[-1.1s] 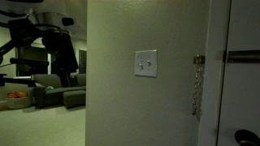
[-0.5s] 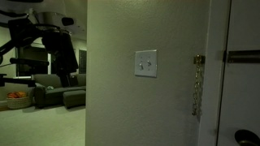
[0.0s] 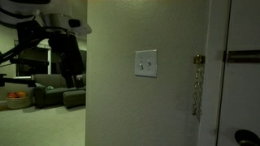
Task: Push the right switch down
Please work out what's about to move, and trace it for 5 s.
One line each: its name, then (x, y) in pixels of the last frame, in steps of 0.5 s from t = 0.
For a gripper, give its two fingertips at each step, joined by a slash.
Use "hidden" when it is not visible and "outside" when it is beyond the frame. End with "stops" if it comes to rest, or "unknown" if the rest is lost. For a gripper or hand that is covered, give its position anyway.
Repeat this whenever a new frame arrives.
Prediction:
gripper: (81, 87)/(72, 88) (107, 90)/(94, 90) (120, 88)/(106, 89) (124, 89)/(109, 89) (144, 83)/(129, 83) (151, 73)/(140, 74) (151, 66)/(146, 66) (151, 60)/(147, 61) (149, 59)/(149, 59) (149, 62)/(148, 61) (148, 66)/(147, 66)

